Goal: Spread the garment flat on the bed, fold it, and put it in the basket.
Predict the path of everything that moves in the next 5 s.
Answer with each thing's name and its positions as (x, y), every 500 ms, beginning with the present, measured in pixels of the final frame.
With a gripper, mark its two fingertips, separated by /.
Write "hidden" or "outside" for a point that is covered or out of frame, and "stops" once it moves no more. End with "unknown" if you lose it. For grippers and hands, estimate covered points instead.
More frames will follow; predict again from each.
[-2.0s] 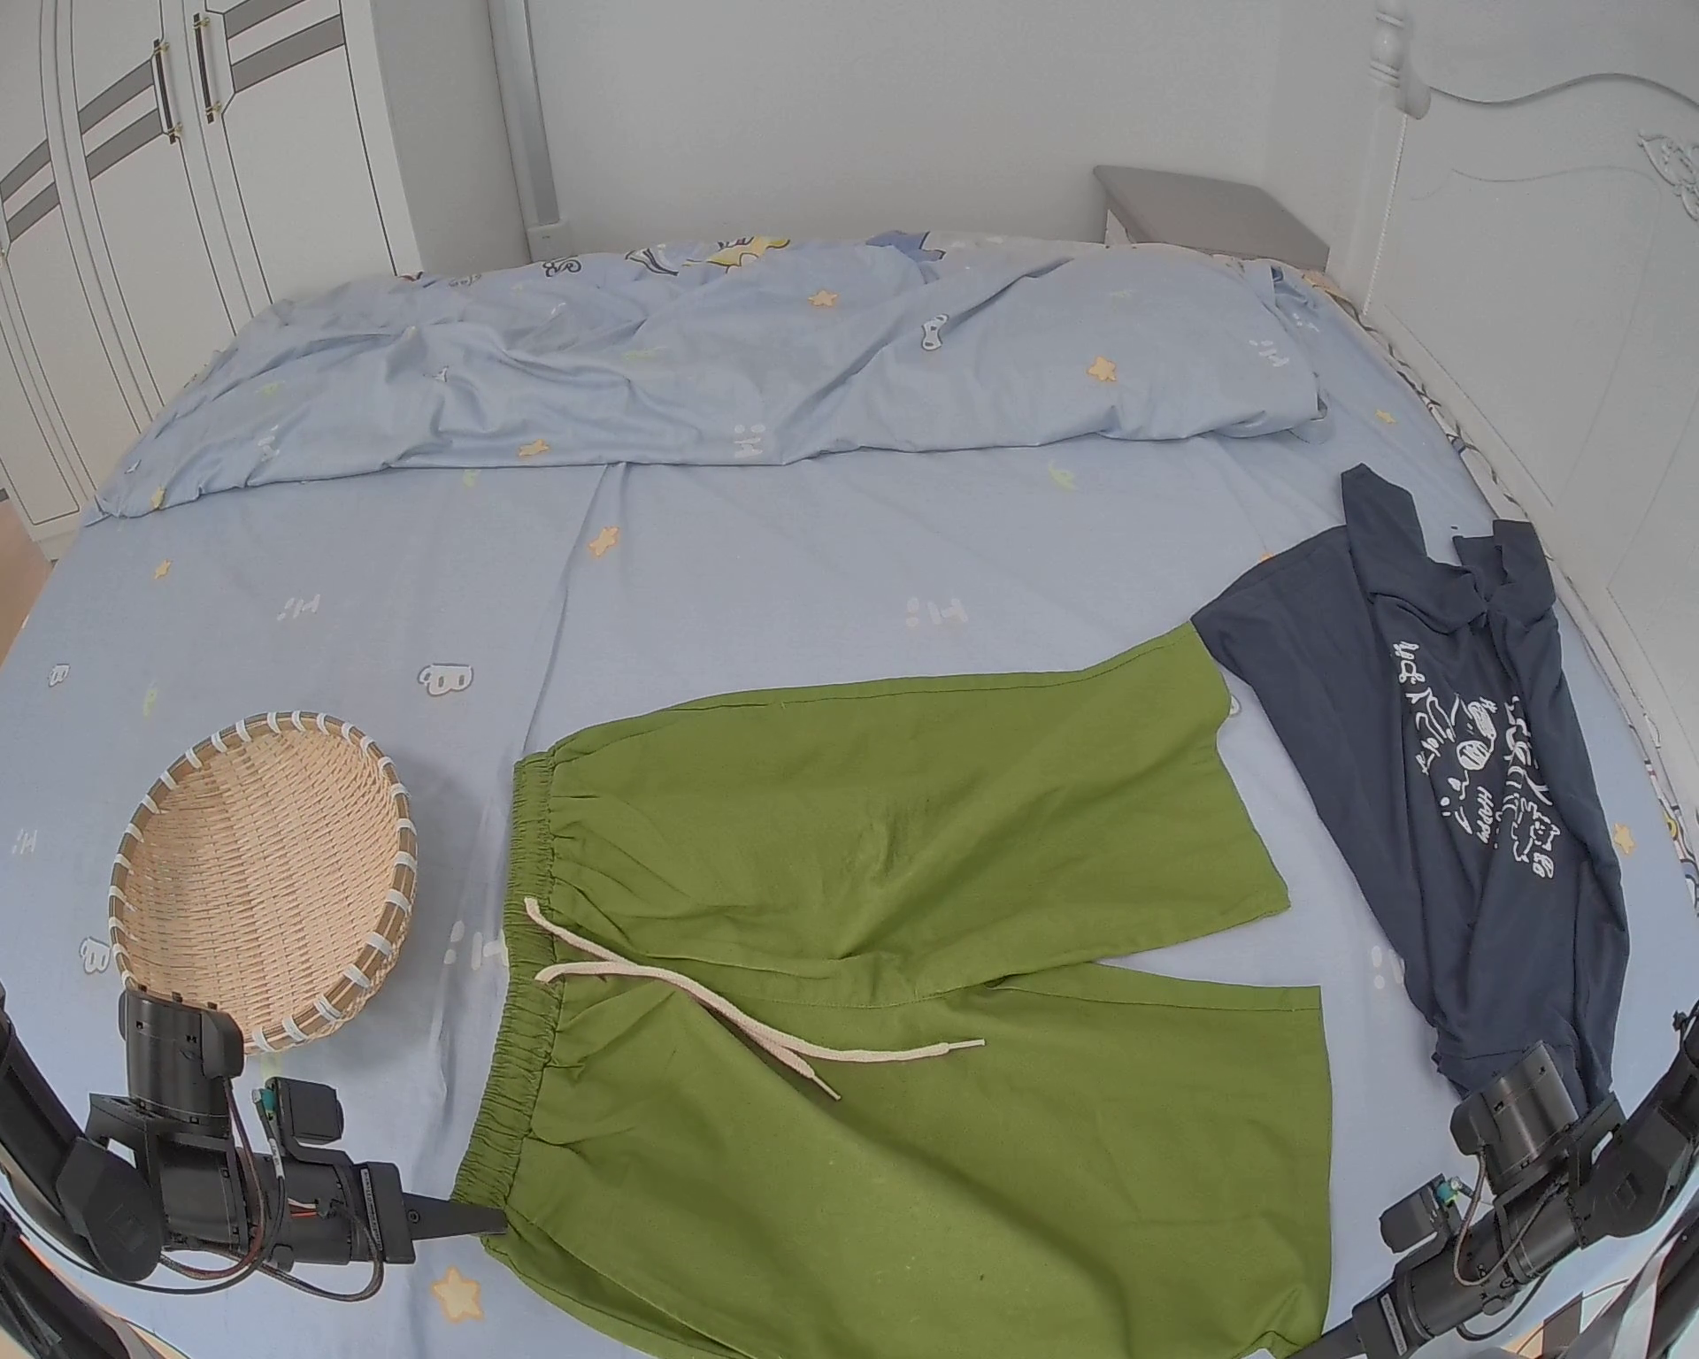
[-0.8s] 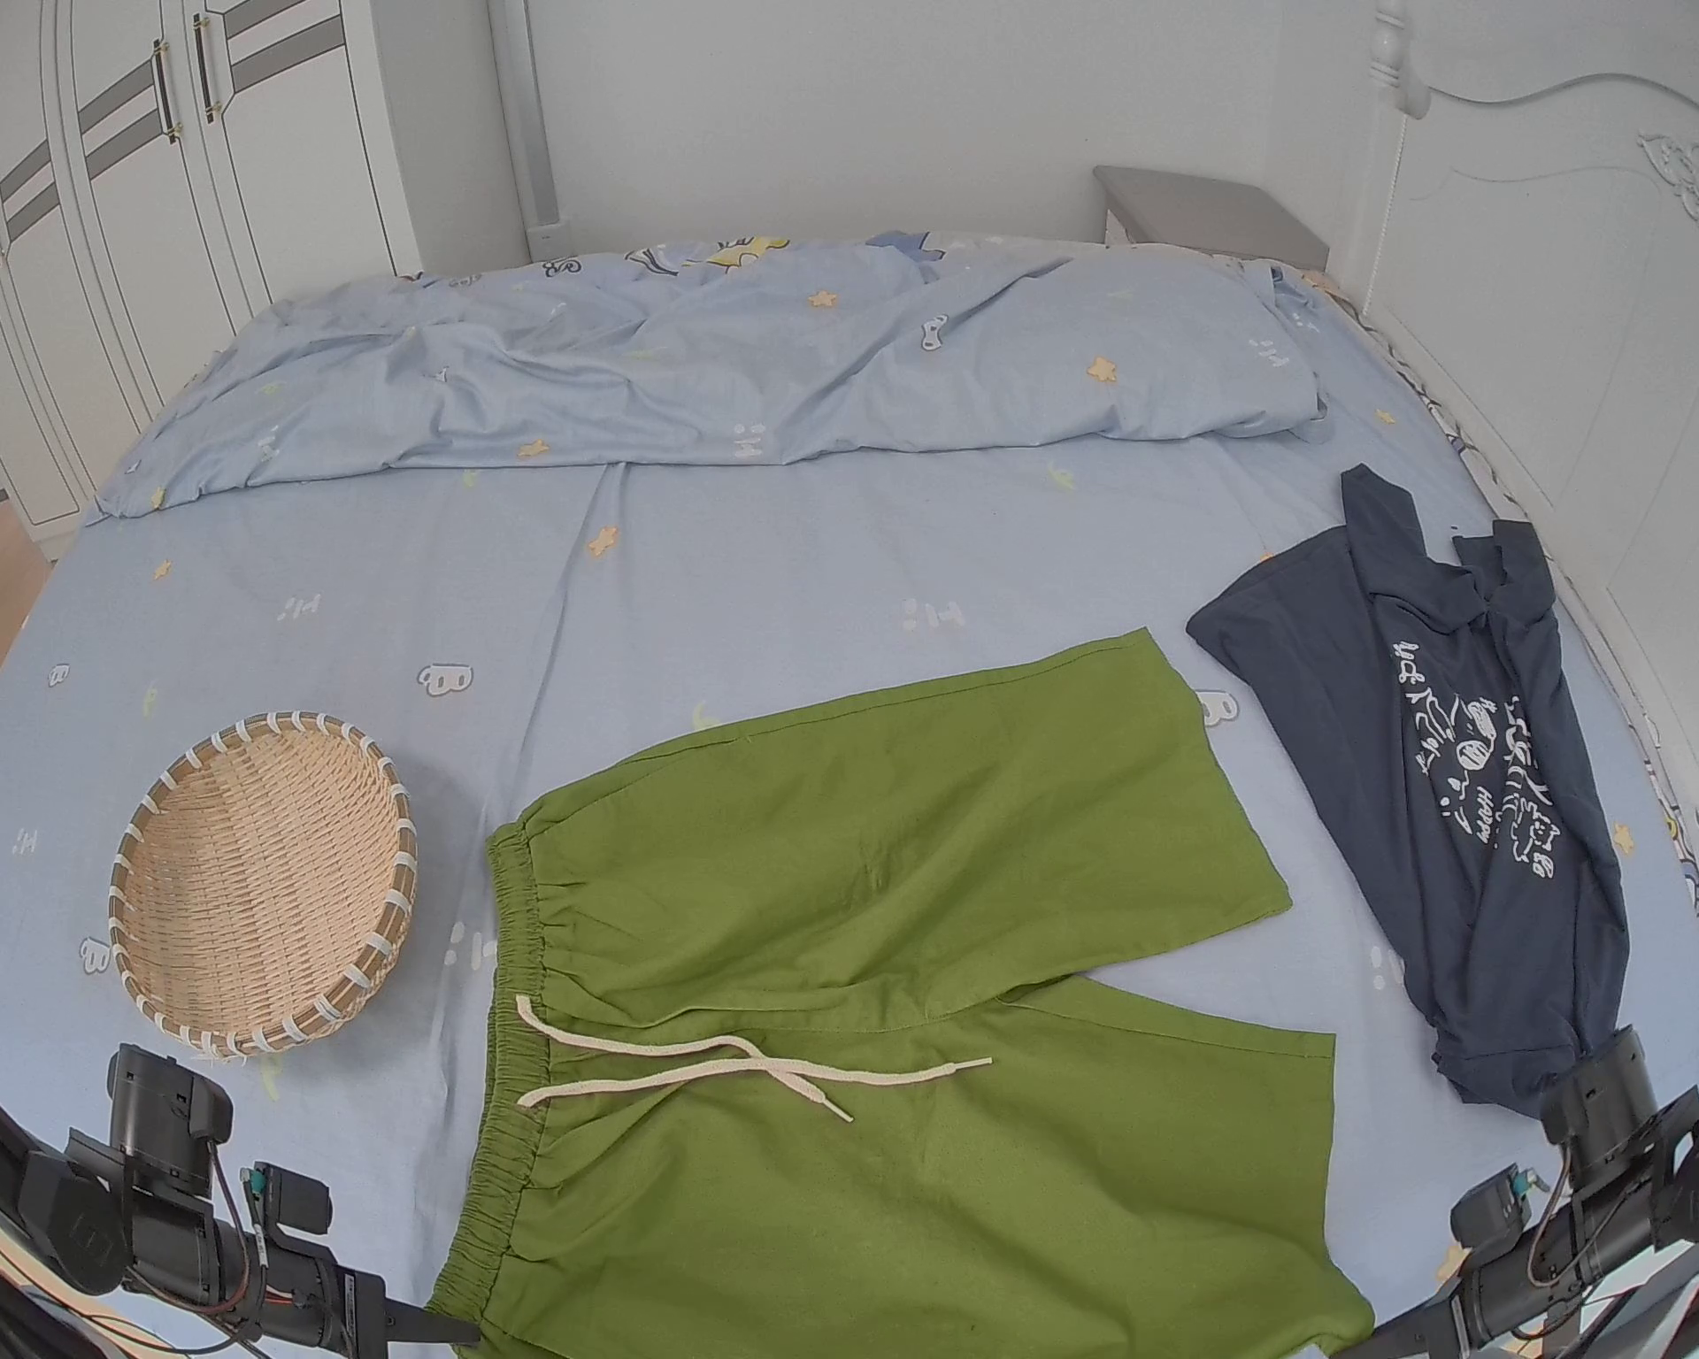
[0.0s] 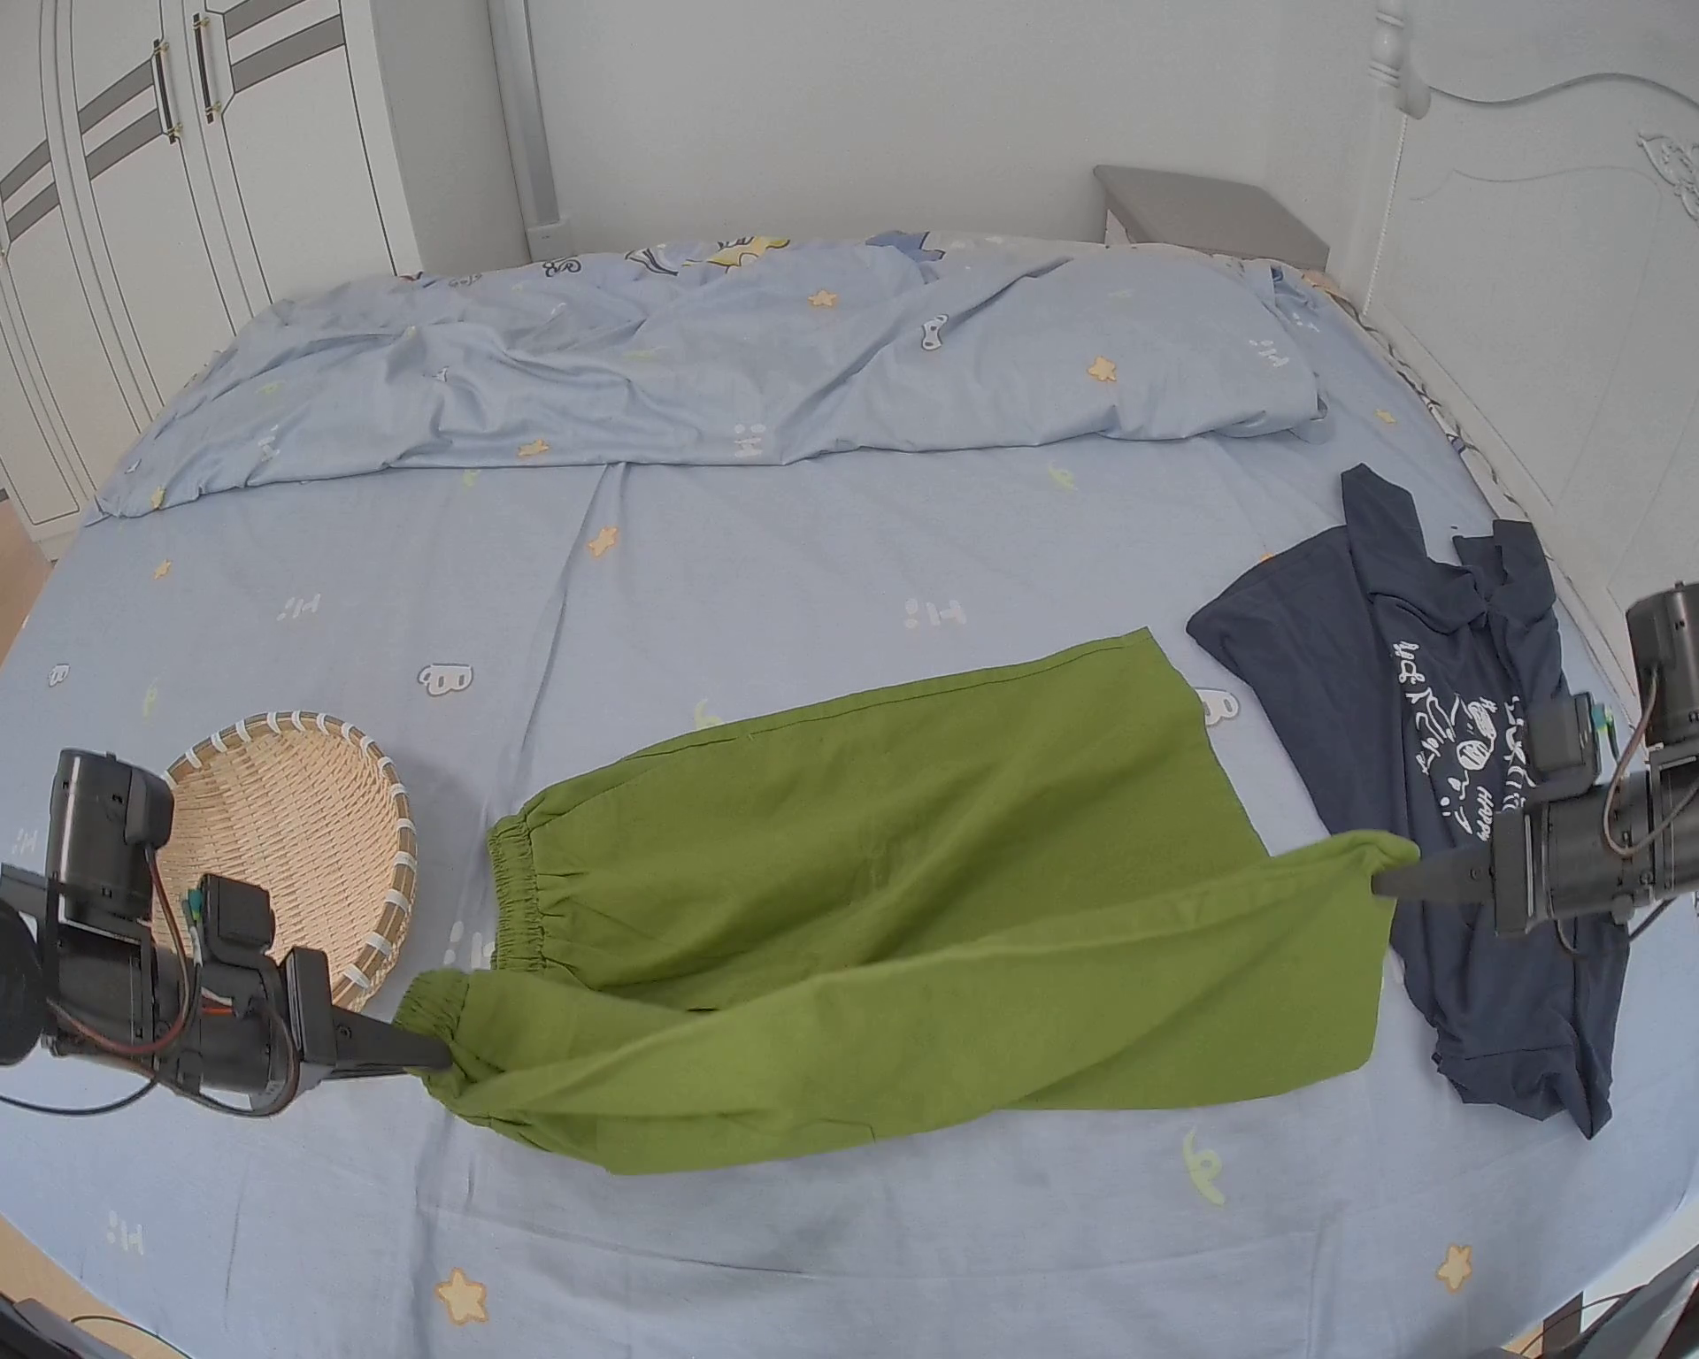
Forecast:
green shorts: (913, 916) (906, 888) (899, 860) (901, 842) (903, 837) (903, 834) (900, 836) (900, 847) stops
robot's left gripper: (429, 1049)/(437, 1043) (423, 860)/(431, 852) (448, 869)/(456, 861) (454, 851)/(462, 843) (459, 861)/(467, 854) (458, 856)/(467, 848) (460, 851)/(468, 844) (442, 872)/(513, 810) (451, 863)/(527, 800) (549, 816)/(630, 758) (629, 786)/(712, 730)
robot's right gripper: (1371, 886)/(1375, 884) (1320, 717)/(1325, 717) (1280, 643)/(1286, 644) (1263, 605)/(1269, 606) (1251, 595)/(1256, 596) (1247, 588)/(1252, 589) (1234, 595)/(1239, 596) (1206, 606)/(1227, 608) (1179, 631)/(1251, 638) (1231, 668)/(1296, 682) (1261, 657)/(1324, 676)

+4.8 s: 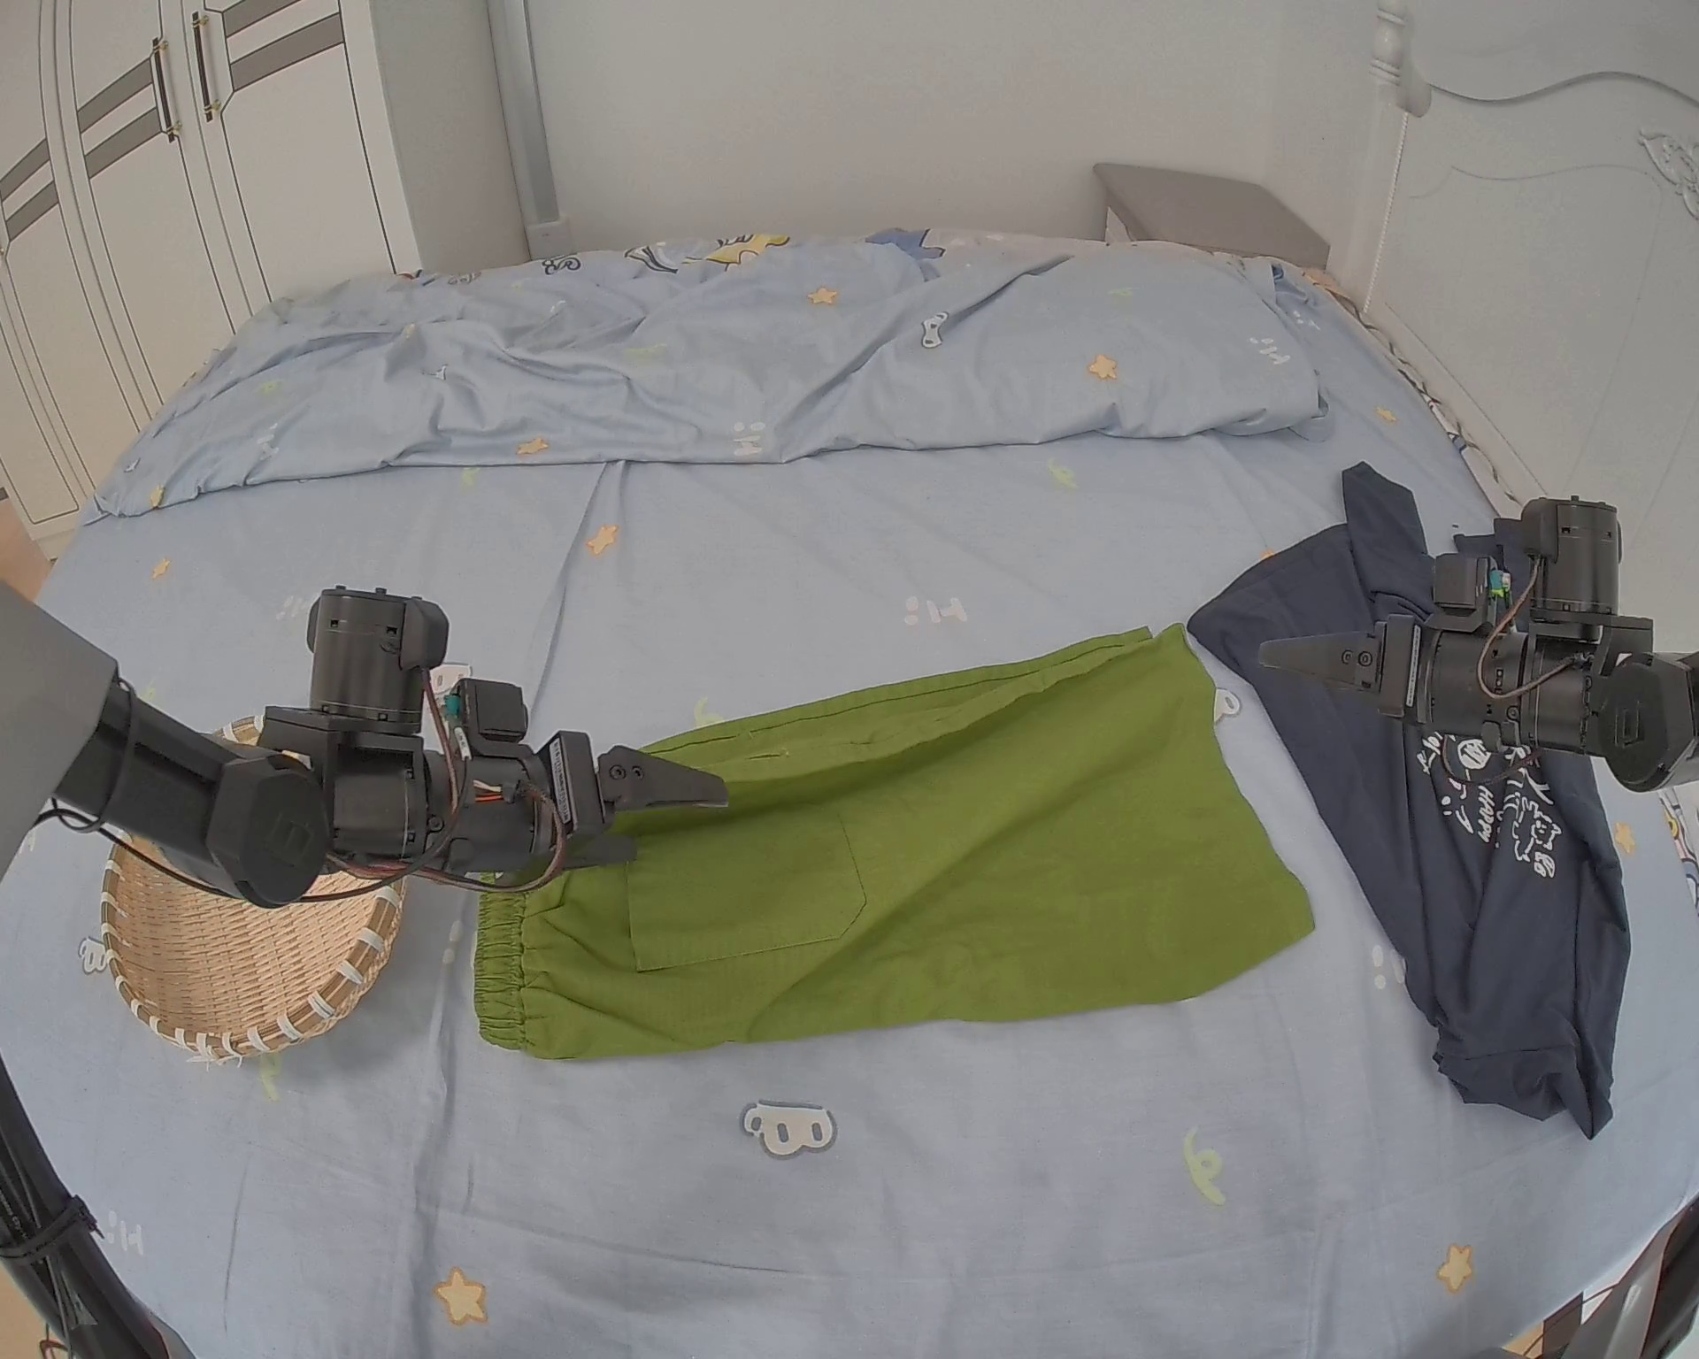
robot's left gripper: (626, 835)/(711, 781) (616, 745)/(690, 678) (592, 782)/(666, 711) (504, 882)/(526, 836) (477, 913)/(525, 867) (495, 934)/(549, 895) (523, 945)/(585, 914) (553, 918)/(561, 914) (550, 900)/(559, 893) stops
robot's right gripper: (1257, 660)/(1319, 679) (1263, 656)/(1325, 675) (1263, 658)/(1325, 676) (1255, 661)/(1318, 678) (1244, 665)/(1307, 681) (1239, 674)/(1303, 689) (1235, 680)/(1298, 694) (1231, 683)/(1295, 698) (1214, 724)/(1278, 741) (1183, 793)/(1248, 804) (1167, 837)/(1233, 840)

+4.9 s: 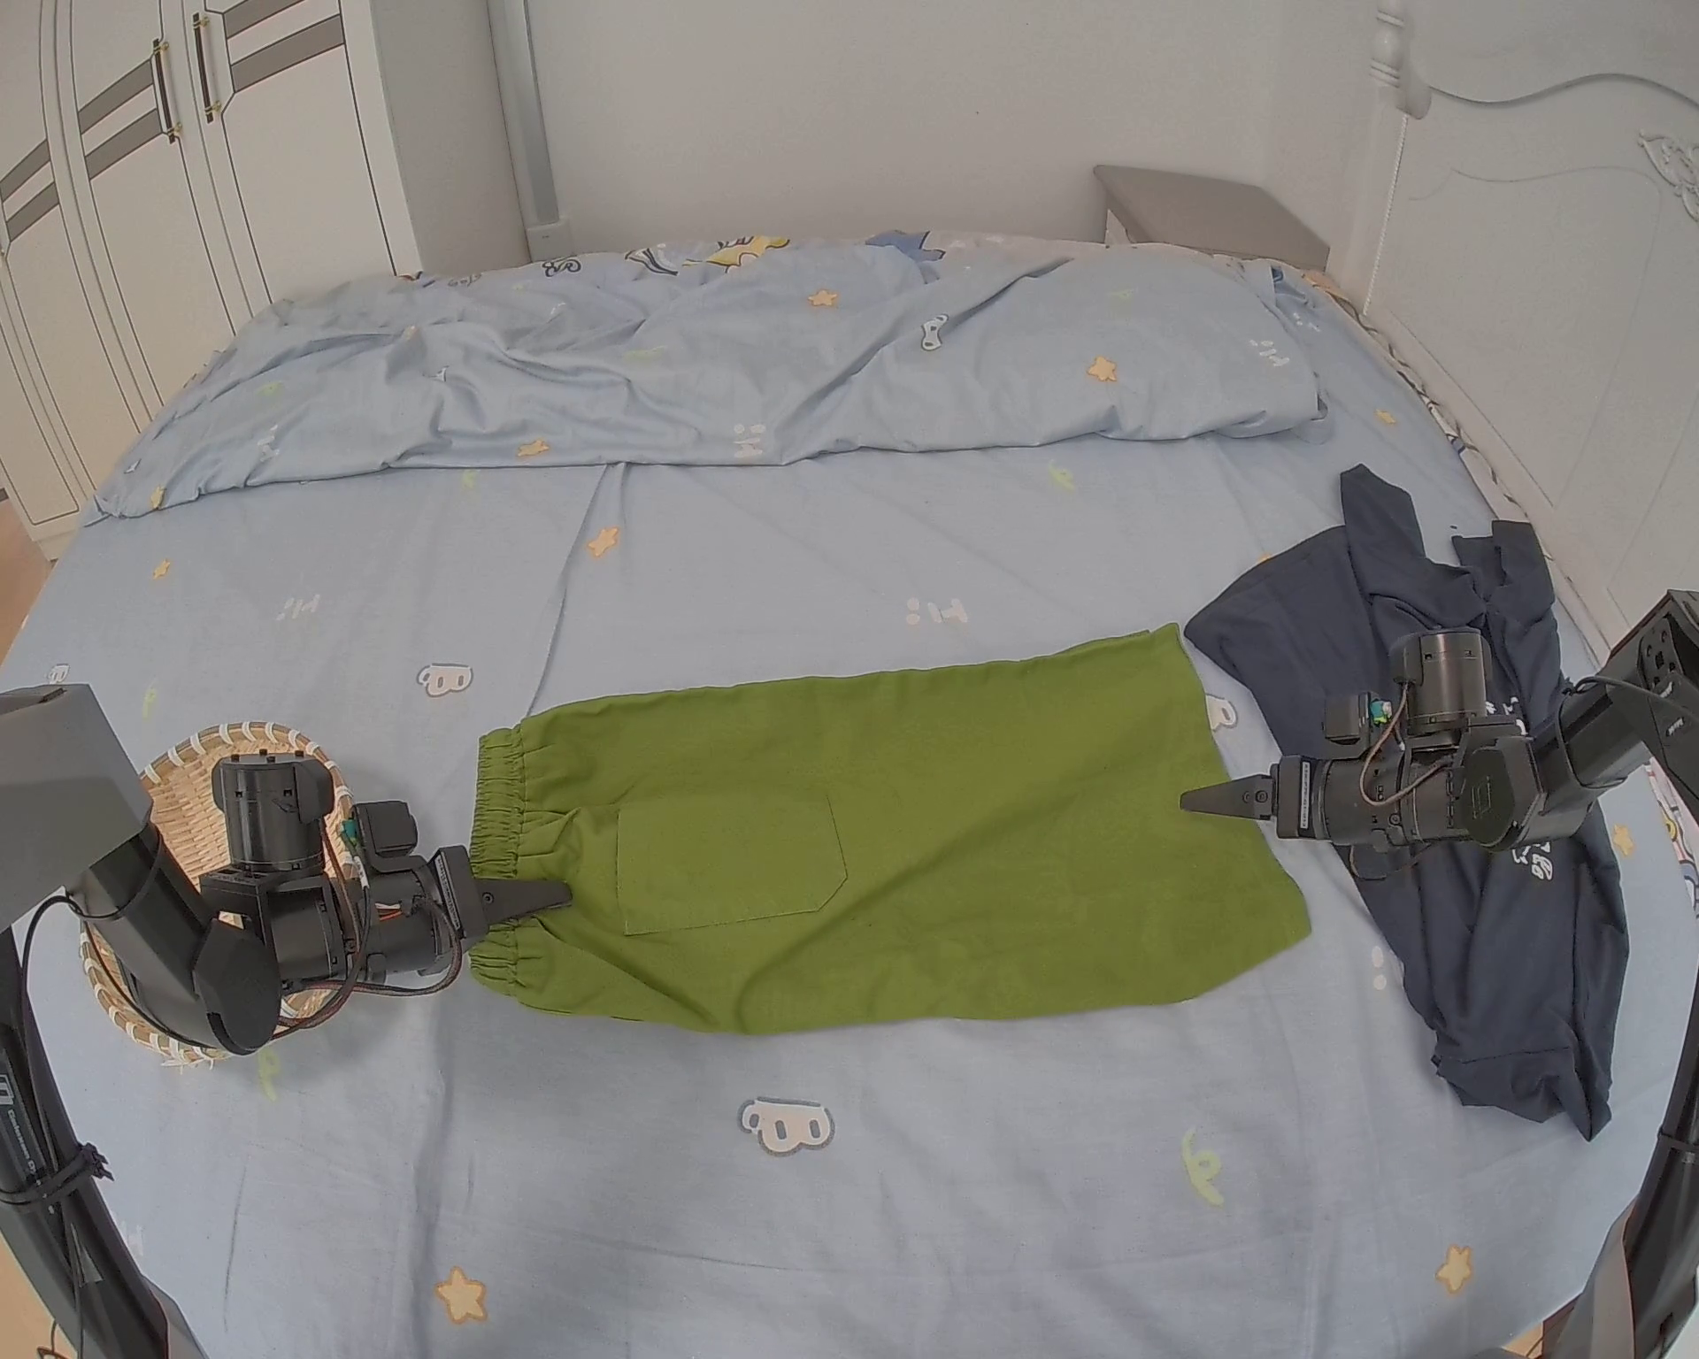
green shorts: (892, 836) (892, 836) (890, 836) (891, 832) (894, 841) (890, 923) (885, 1022) (880, 1121) (837, 1139) (785, 1137) (740, 1123)
robot's left gripper: (547, 889)/(556, 882) (547, 885)/(556, 878) (545, 882)/(554, 875) (542, 881)/(551, 875) (535, 901)/(544, 893) (511, 964)/(522, 957) (459, 1081)/(470, 1077) (452, 1159)/(463, 1158) (448, 1153)/(459, 1153) (379, 1132)/(394, 1134) (292, 1025)/(307, 1029)
robot's right gripper: (1170, 830)/(1236, 835) (1151, 851)/(1211, 854) (1165, 829)/(1207, 832) (1202, 809)/(1207, 810) (1223, 796)/(1228, 797) (1248, 862)/(1253, 863) (1270, 1056)/(1274, 1055) (1265, 1160)/(1270, 1157) (1227, 1194)/(1277, 1156) (1264, 1083)/(1318, 1056) (1329, 891)/(1374, 879)

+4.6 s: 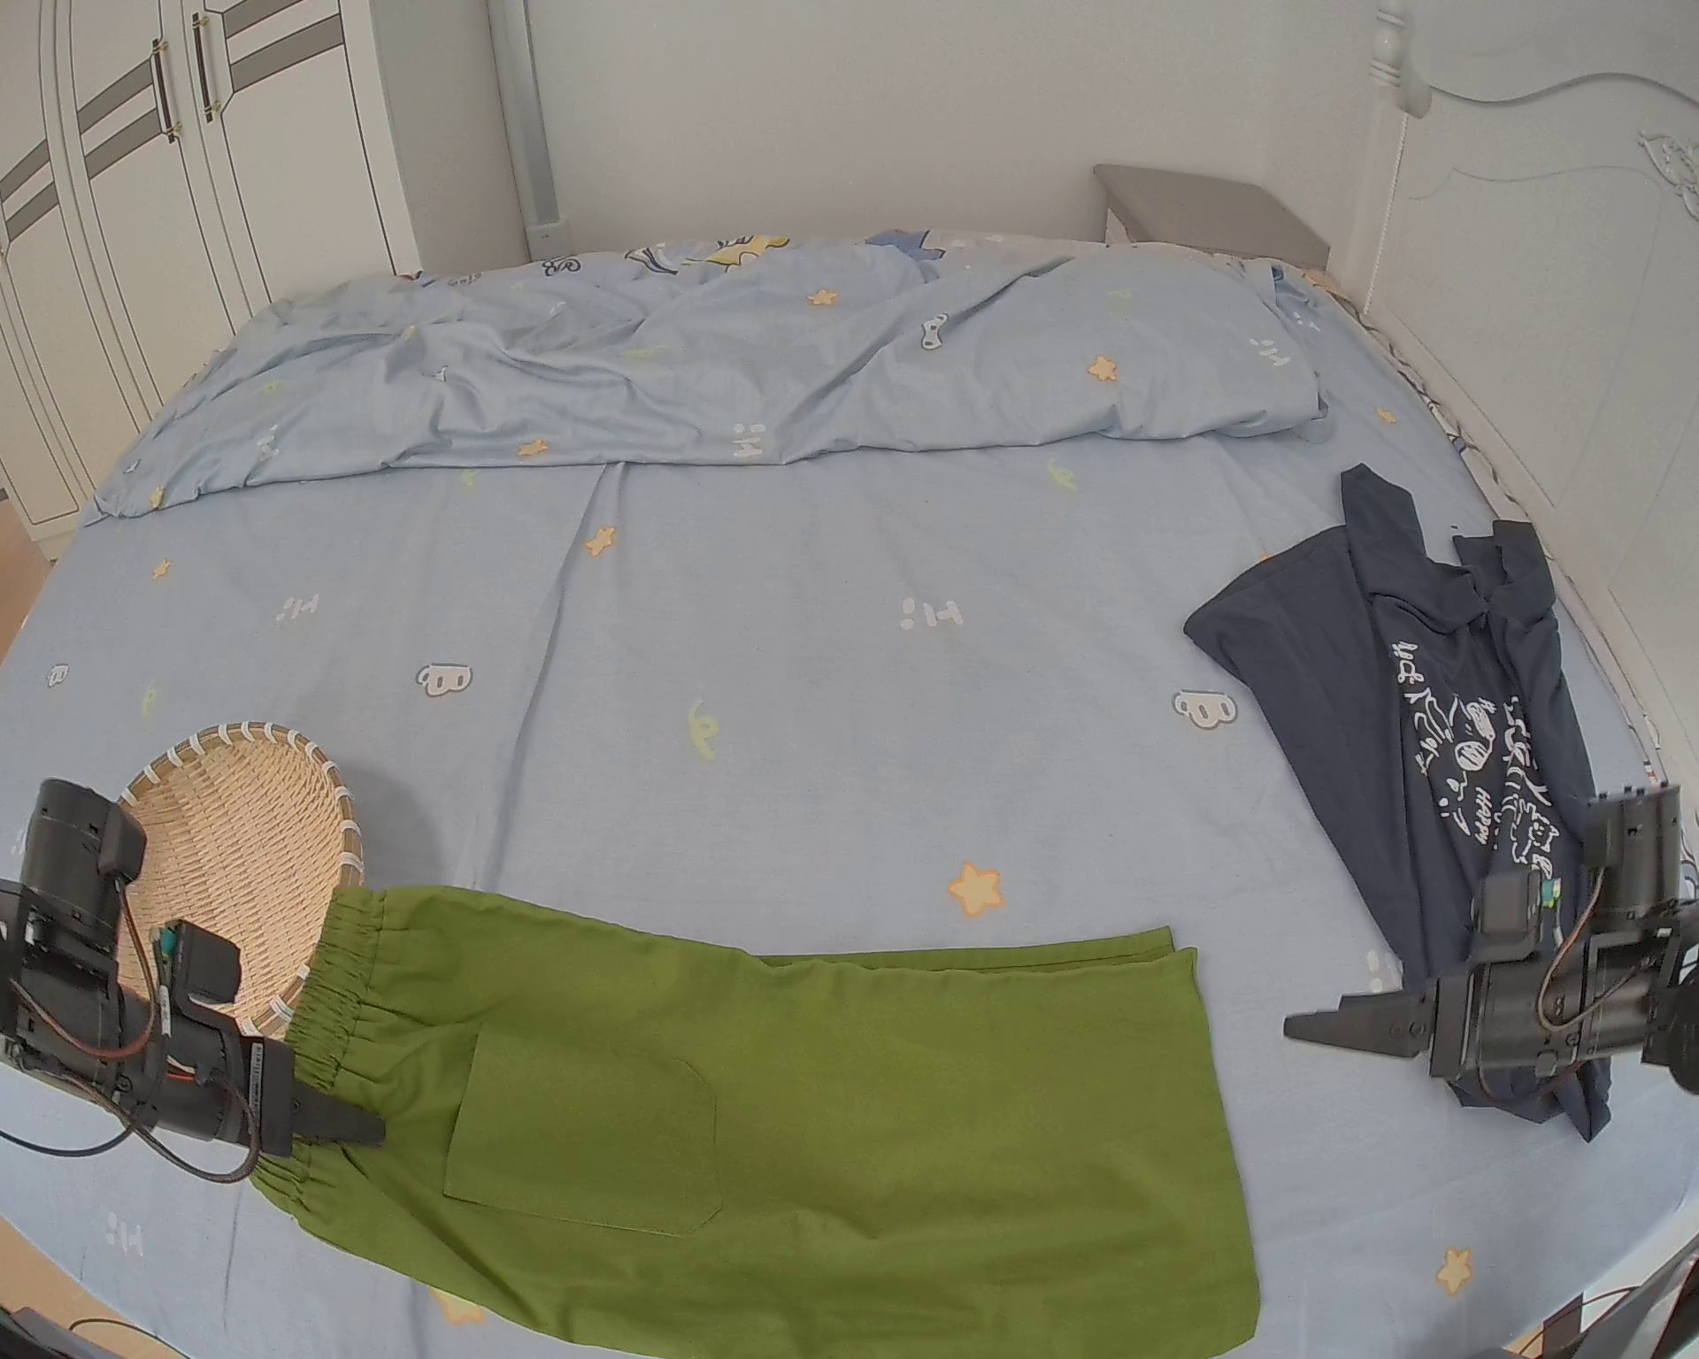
green shorts: (775, 1136) (732, 1120) (688, 1105) (731, 1112) (811, 1123) (877, 1134) (895, 1141) stops
robot's left gripper: (358, 1114)/(373, 1117) (286, 1019)/(302, 1023) (280, 1015)/(300, 1026) (402, 1057)/(426, 1072) (644, 1097)/(673, 1118) (850, 1171)/(880, 1195) (942, 1185)/(971, 1205) (924, 1125)/(1105, 1224) (846, 1063)/(1033, 1117) (626, 1084)/(729, 1092) (643, 1159)/(739, 1165)
robot's right gripper: (1279, 1034)/(1332, 1012) (1334, 882)/(1379, 870) (1344, 870)/(1388, 860) (1342, 877)/(1386, 865) (1338, 886)/(1382, 872) (1336, 887)/(1381, 873) (1335, 889)/(1381, 875) (1334, 890)/(1380, 876) (1335, 890)/(1380, 875) (1343, 891)/(1384, 871) (1339, 908)/(1378, 879)

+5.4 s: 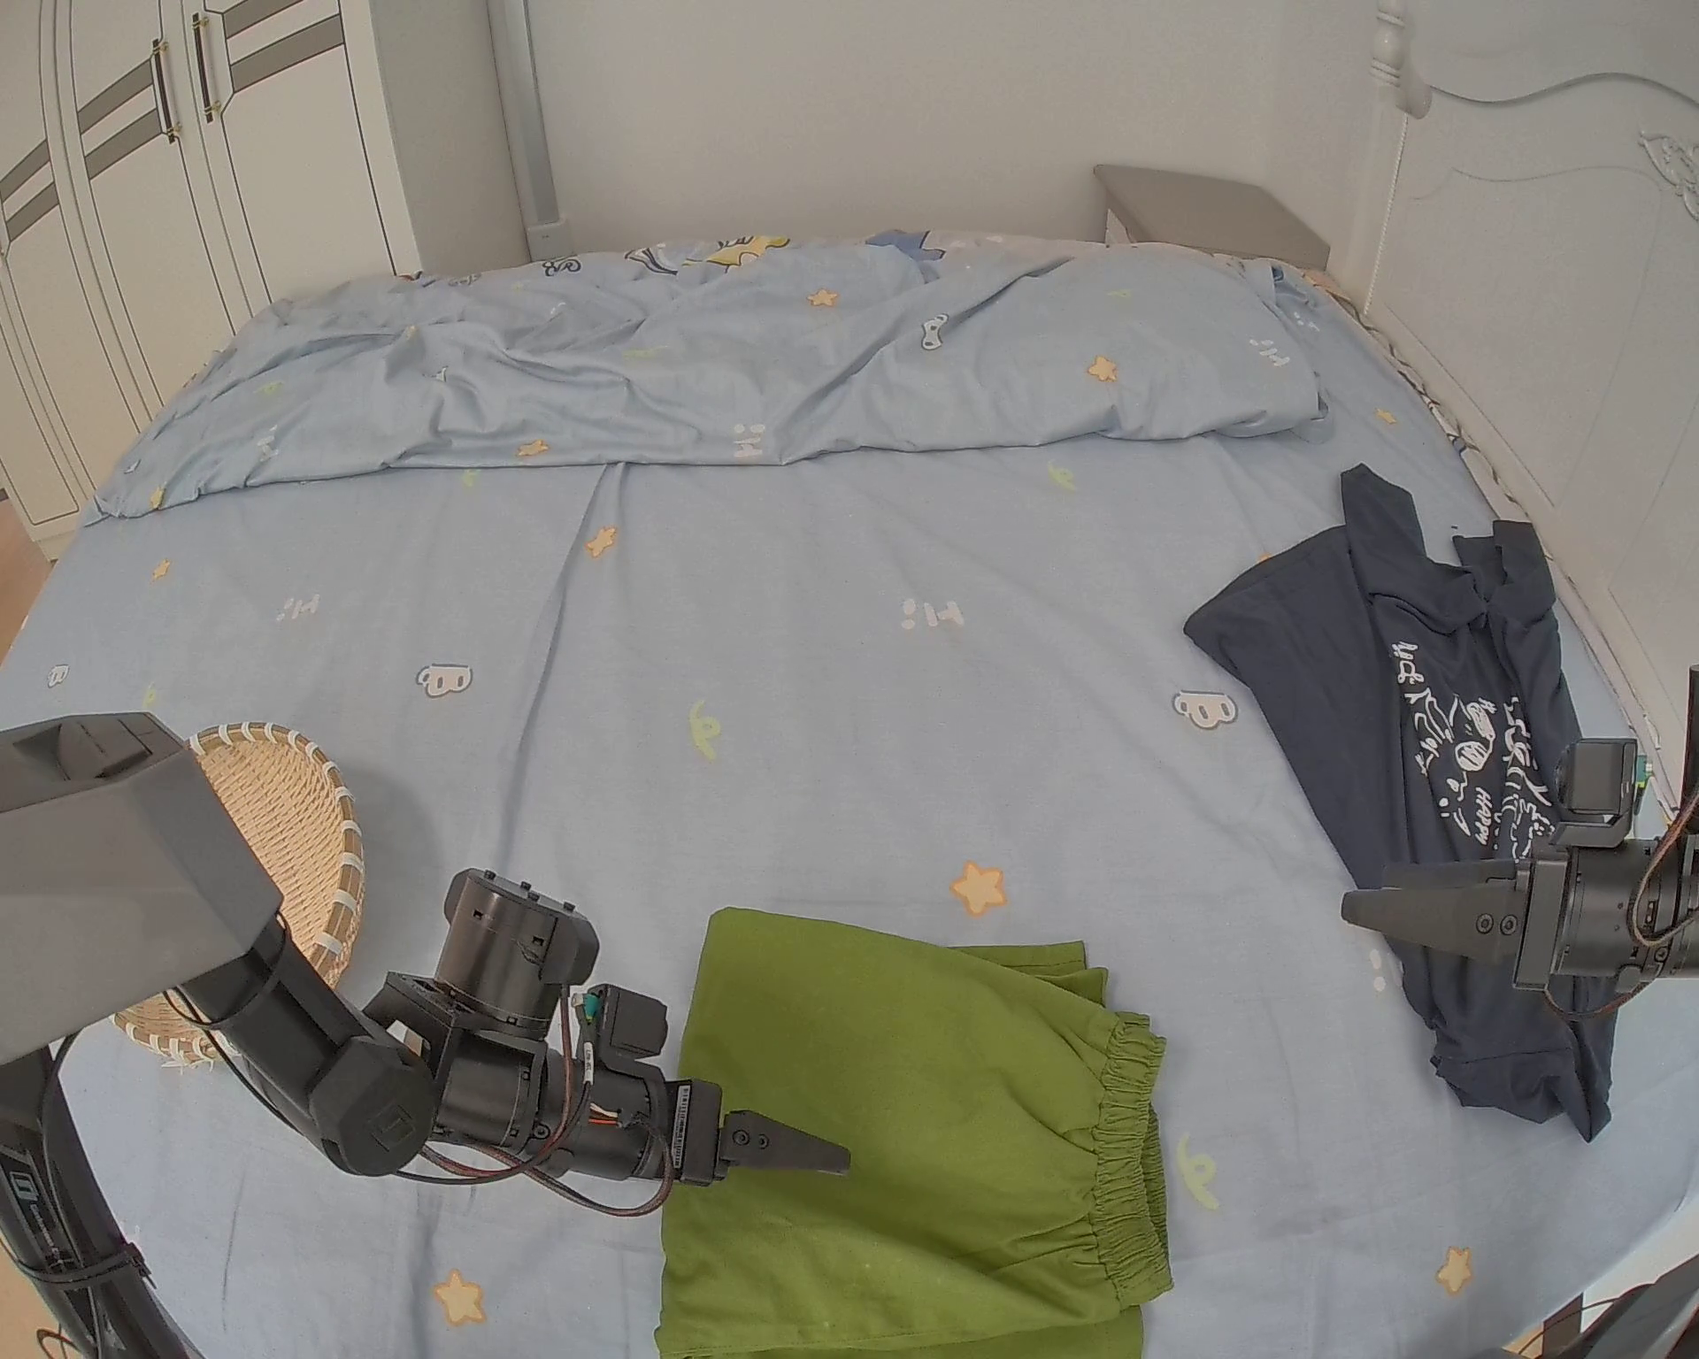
green shorts: (905, 1144) (893, 1138) (826, 1108) (801, 1086) (789, 1054) (801, 1062) (849, 1088) (818, 1046) (674, 971) (581, 781) (479, 746)
woven wicker basket: (220, 892) (220, 892) (221, 890) (227, 876) (235, 857) (251, 856) (313, 865) (385, 889) stops
robot's left gripper: (736, 1151)/(834, 1152) (778, 1162)/(806, 1161) (700, 1099)/(708, 1097) (691, 1069)/(700, 1067) (677, 1008)/(686, 1005) (687, 1030)/(697, 1028) (727, 1075)/(737, 1075) (739, 1005)/(750, 1005) (646, 898)/(656, 904) (505, 648)/(514, 651) (387, 604)/(394, 603)

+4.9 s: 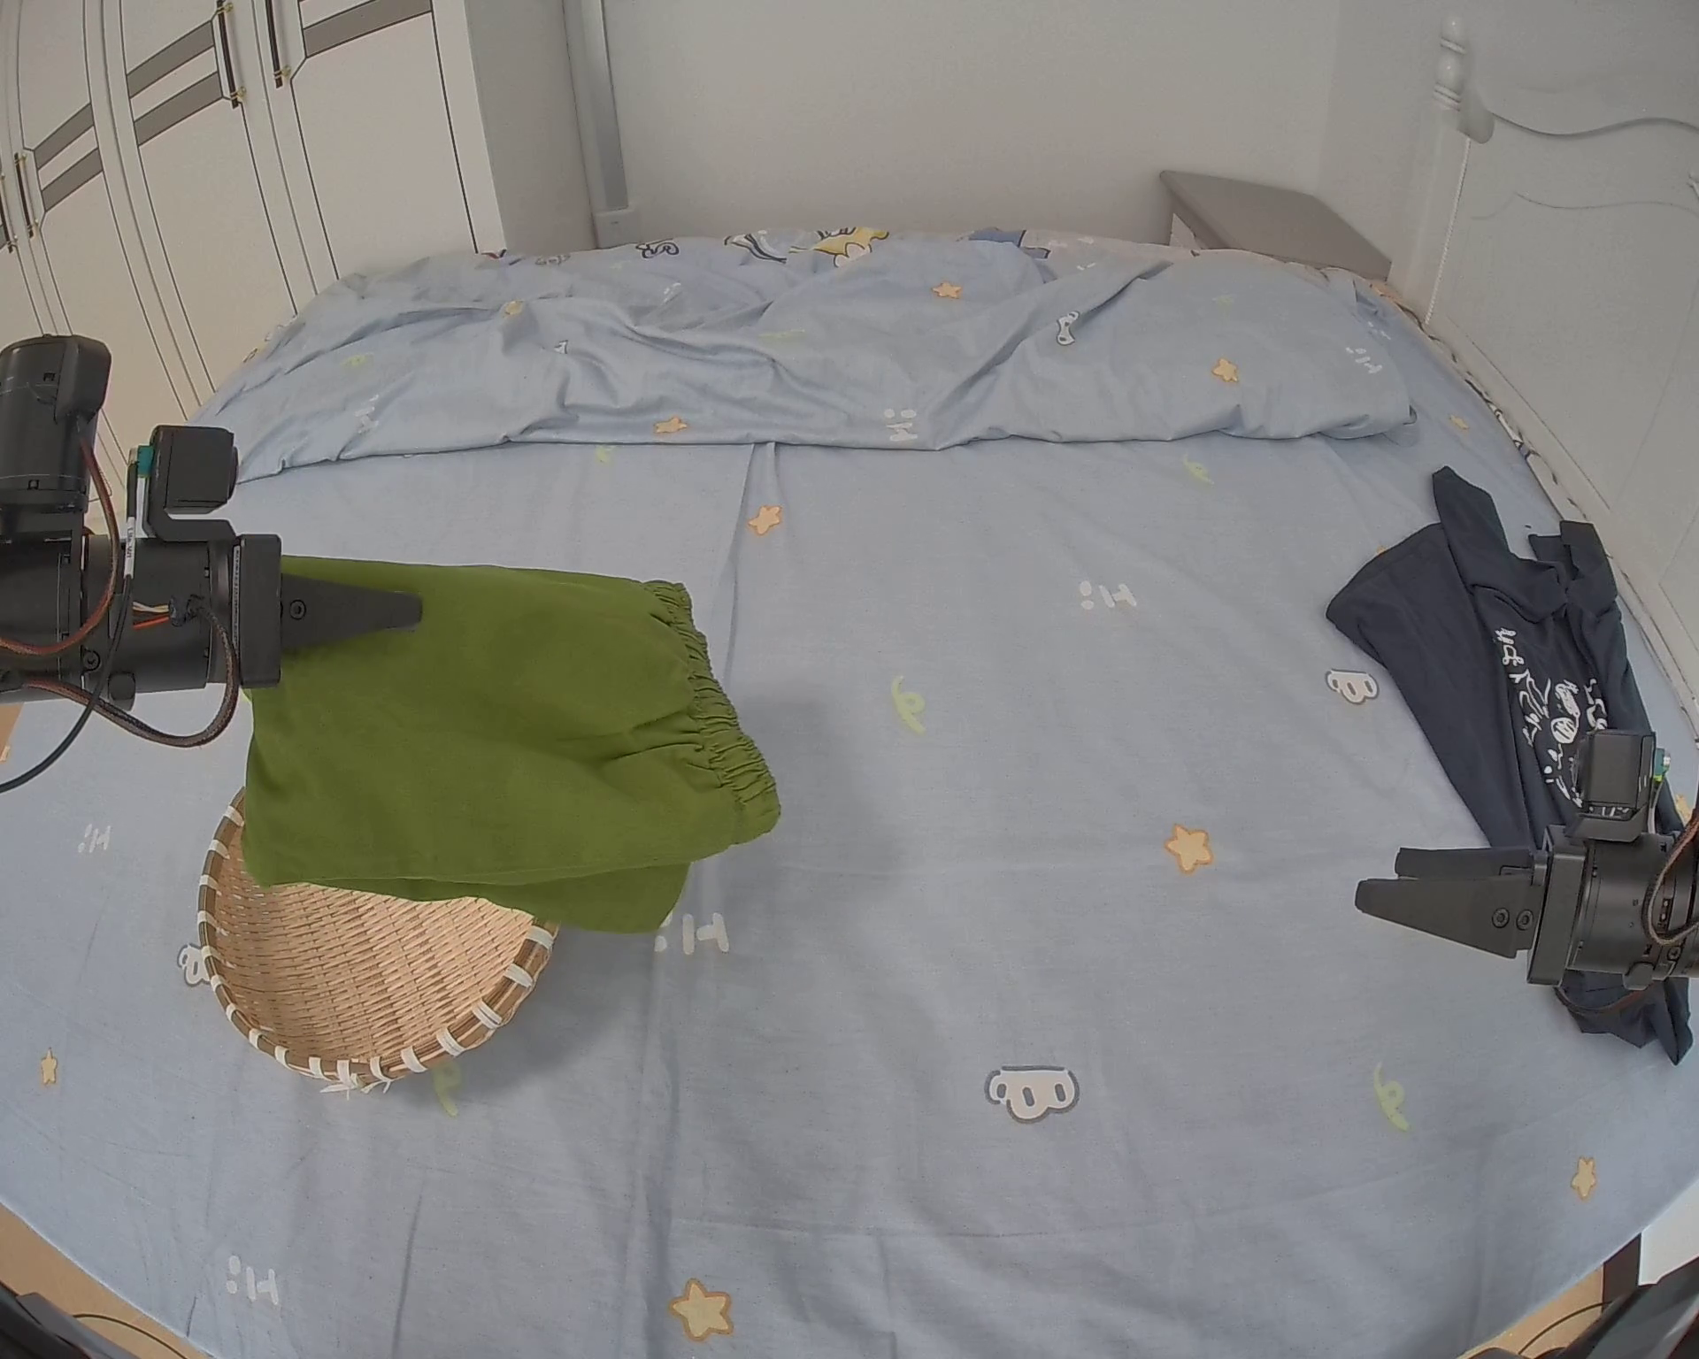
green shorts: (488, 735) (441, 788) (434, 852) stops
woven wicker basket: (382, 892) (366, 892) (351, 887) stops
robot's left gripper: (401, 593)/(408, 593) (326, 642)/(333, 638) (302, 772)/(308, 768) (300, 853)/(307, 850) (336, 892)/(345, 891) (301, 891)/(402, 882) (240, 847)/(351, 841) (198, 805)/(312, 796) (140, 782)/(264, 780) (33, 1032)/(146, 1064) (37, 1136)/(148, 1175)
robot's right gripper: (1353, 899)/(1390, 866) (1354, 900)/(1390, 866) (1359, 901)/(1394, 864) (1375, 897)/(1406, 856) (1381, 895)/(1409, 852) (1385, 892)/(1413, 849) (1384, 894)/(1413, 850) (1385, 893)/(1413, 850) (1409, 979)/(1434, 909) (1469, 1294)/(1498, 1170) (1482, 1357)/(1519, 1245)

